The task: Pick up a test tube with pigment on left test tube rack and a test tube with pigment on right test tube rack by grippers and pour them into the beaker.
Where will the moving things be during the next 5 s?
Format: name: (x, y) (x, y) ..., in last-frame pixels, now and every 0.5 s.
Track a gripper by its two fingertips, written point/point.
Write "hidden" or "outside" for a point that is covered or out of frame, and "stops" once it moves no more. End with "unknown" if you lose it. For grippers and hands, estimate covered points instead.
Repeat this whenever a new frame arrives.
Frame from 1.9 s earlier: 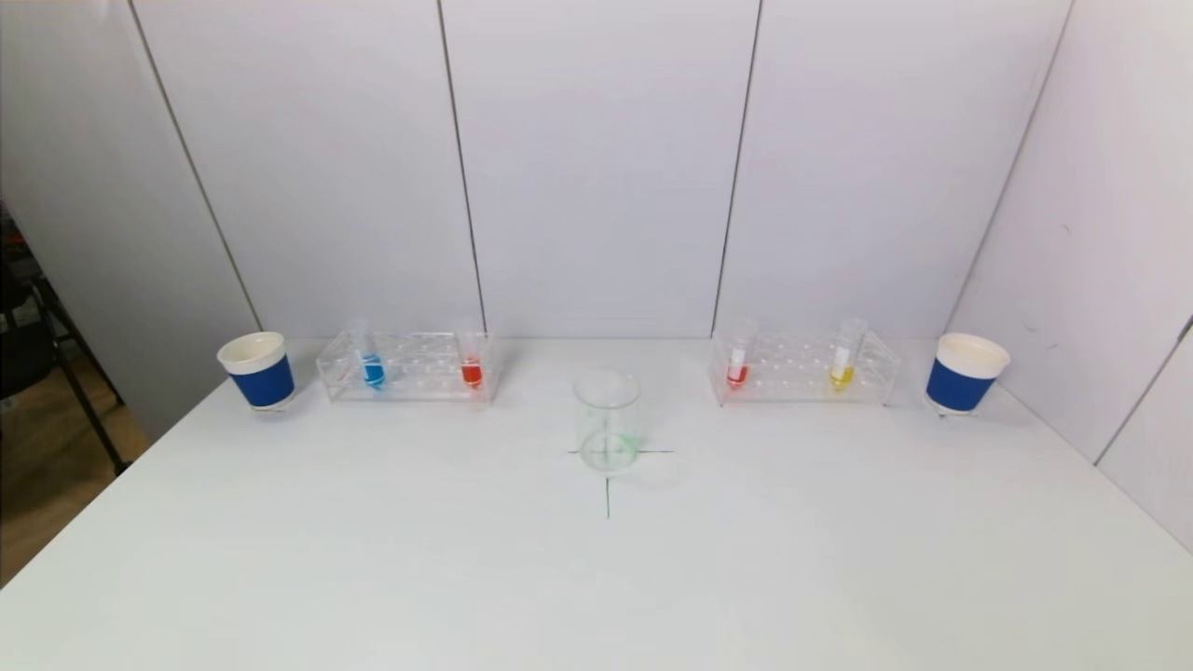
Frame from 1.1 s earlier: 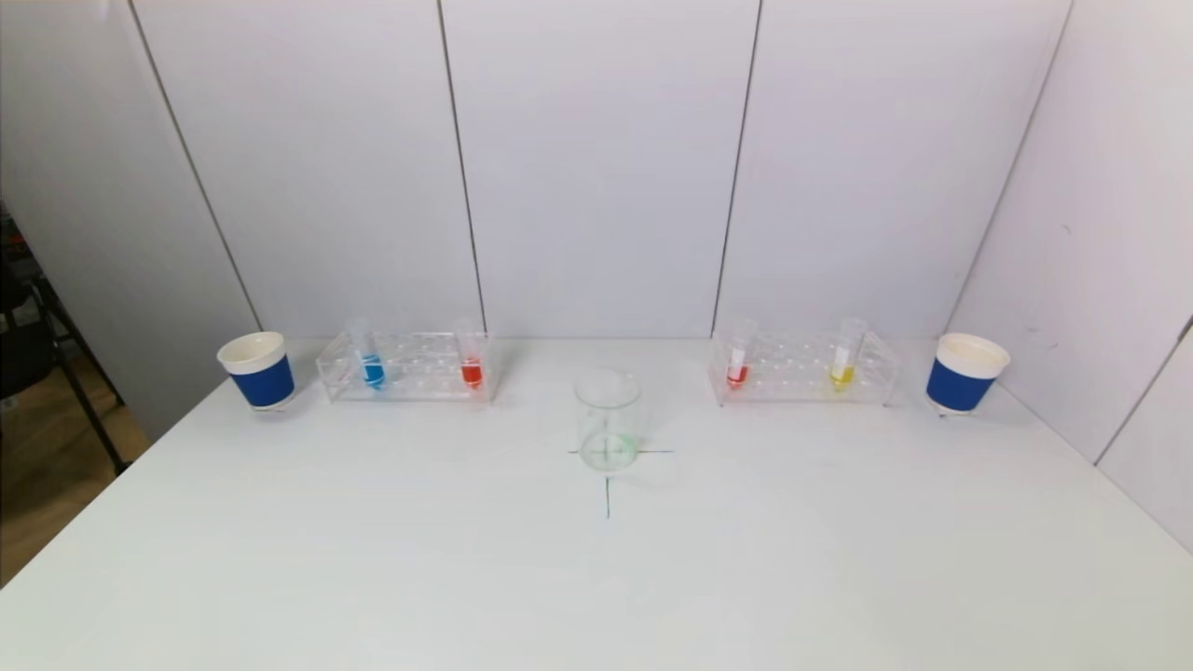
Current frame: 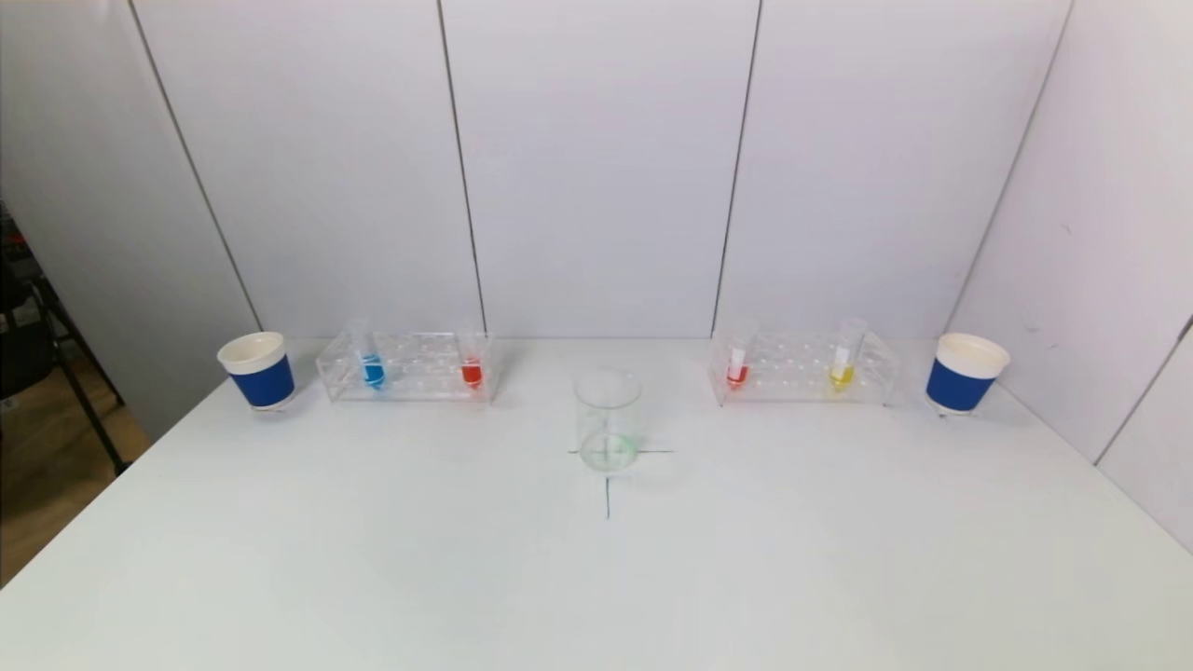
robot's left gripper: outside outside/(101, 286) (147, 301)/(263, 312) (237, 309)/(328, 315) (271, 332)/(345, 338) (293, 337)/(361, 343) (307, 336)/(373, 342) (312, 332)/(377, 337) (323, 323)/(388, 328) stops

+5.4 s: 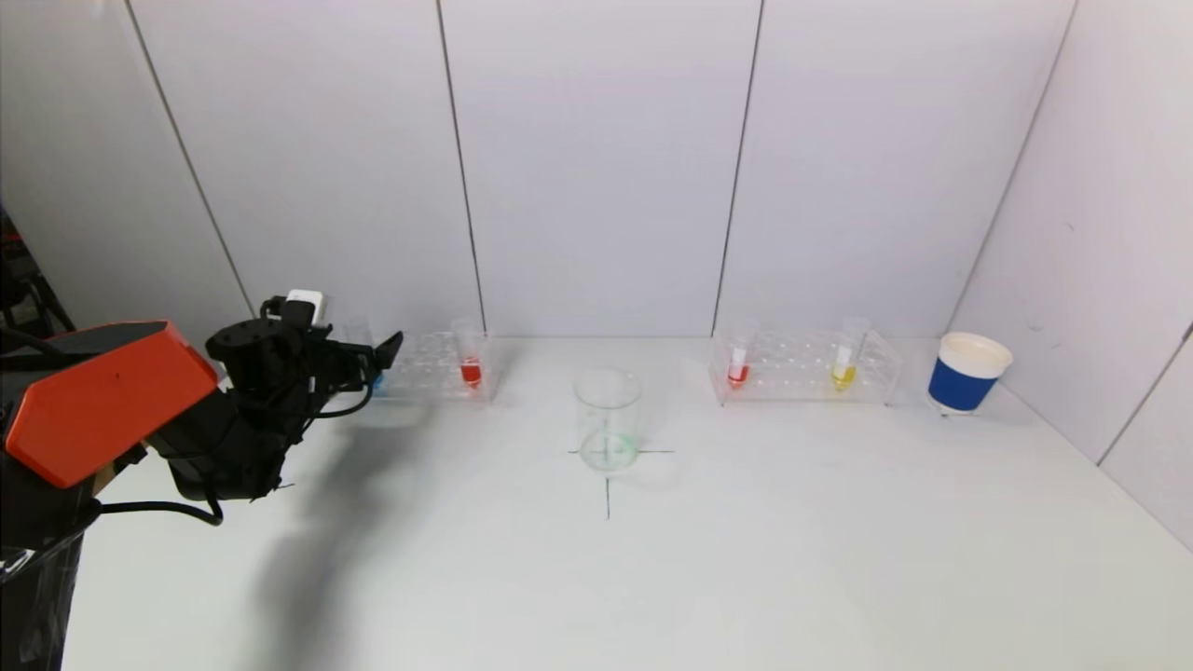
test tube with blue pigment: (367, 356) (367, 356) (367, 356) (367, 355) (367, 355) (367, 354) (365, 351) (363, 336) (358, 274) (354, 211) (371, 168)
robot's left gripper: (327, 323)/(392, 327) (328, 324)/(392, 328) (328, 324)/(392, 328) (328, 321)/(392, 326) (340, 324)/(381, 327) (353, 325)/(368, 326) (353, 324)/(368, 325) (348, 315)/(364, 316) (330, 271)/(346, 272) (309, 183)/(328, 184) (364, 89)/(385, 94)

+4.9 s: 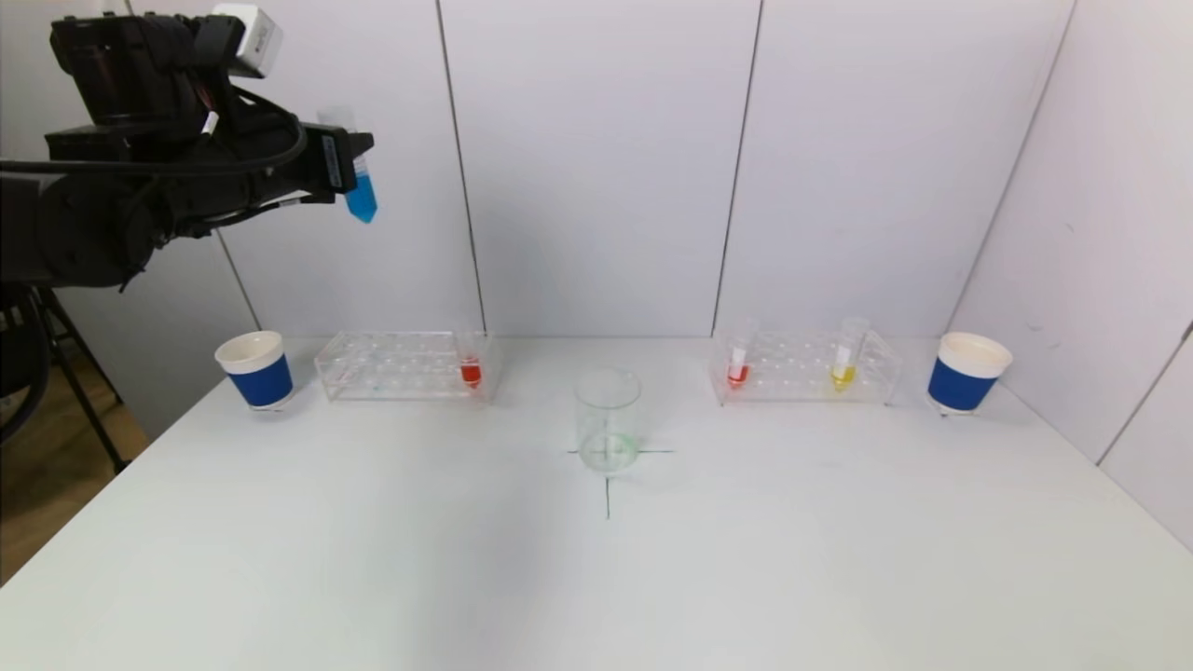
test tube with blue pigment: (351, 166) (427, 175) (500, 191) (541, 251) (566, 270) (575, 280) (583, 289) (590, 298) (597, 298) (598, 318) (596, 327)
robot's left gripper: (340, 110)/(361, 113) (441, 93)/(458, 100) (521, 151)/(531, 165) (564, 224)/(569, 242) (584, 247)/(585, 267) (587, 256)/(587, 276) (607, 273)/(607, 294) (608, 280)/(608, 301) (611, 277)/(611, 298) (610, 297)/(609, 317) (608, 311)/(606, 330)

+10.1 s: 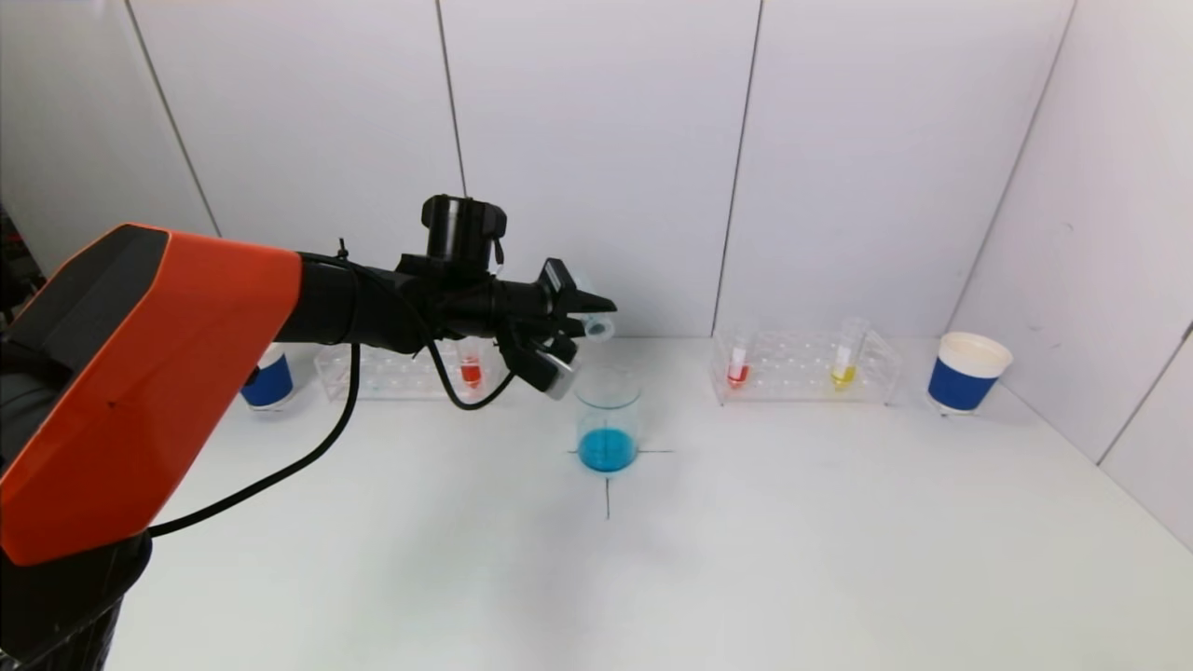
test tube with blue pigment: (593, 311) (593, 313) (592, 312) (590, 308) (589, 304) (589, 303) (589, 298) (558, 259) (506, 199) (454, 139) (347, 137)
robot's left gripper: (611, 299)/(603, 313) (613, 302)/(604, 316) (612, 301)/(603, 315) (609, 297)/(600, 310) (610, 292)/(601, 305) (610, 294)/(600, 307) (609, 289)/(599, 302) (600, 230)/(596, 250) (559, 149)/(562, 172) (458, 78)/(472, 100) (339, 65)/(363, 75)

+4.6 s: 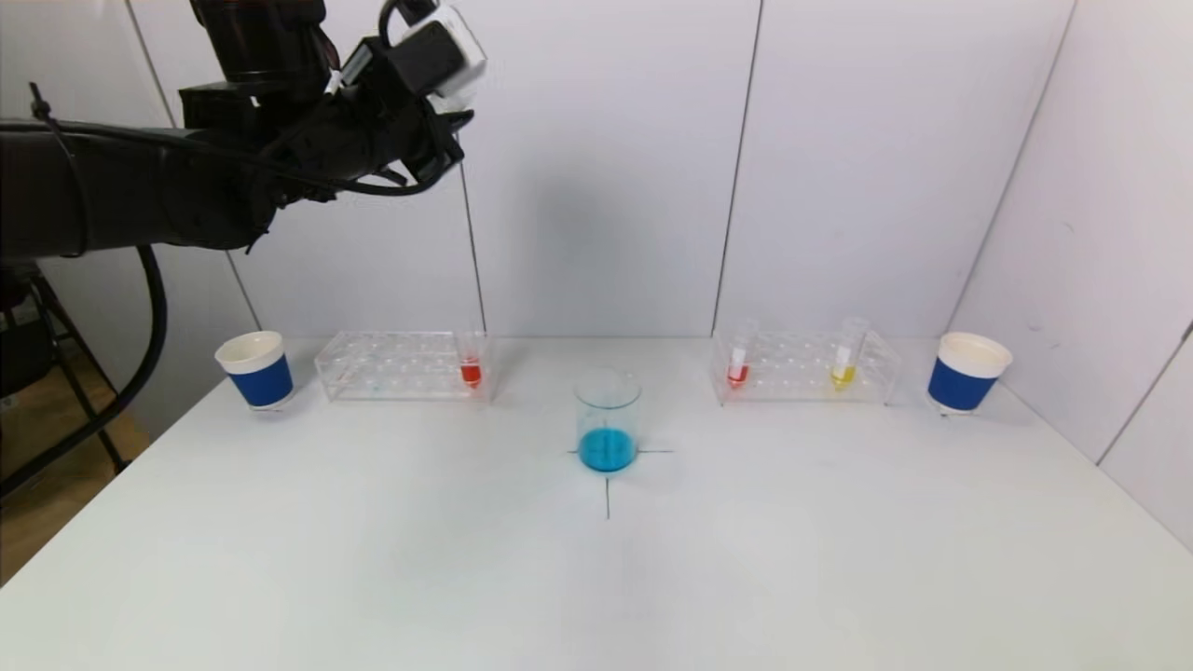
test tube with blue pigment: (444, 127) (323, 139) (213, 166) (158, 218) (175, 248) (210, 276) (226, 297) (238, 318) (246, 334) stops
robot's left gripper: (434, 69)/(451, 89) (315, 79)/(340, 88) (186, 127)/(213, 130) (139, 184)/(166, 184) (158, 214)/(183, 212) (196, 246)/(217, 244) (214, 267)/(233, 265) (226, 292)/(245, 290) (229, 306)/(248, 304) stops

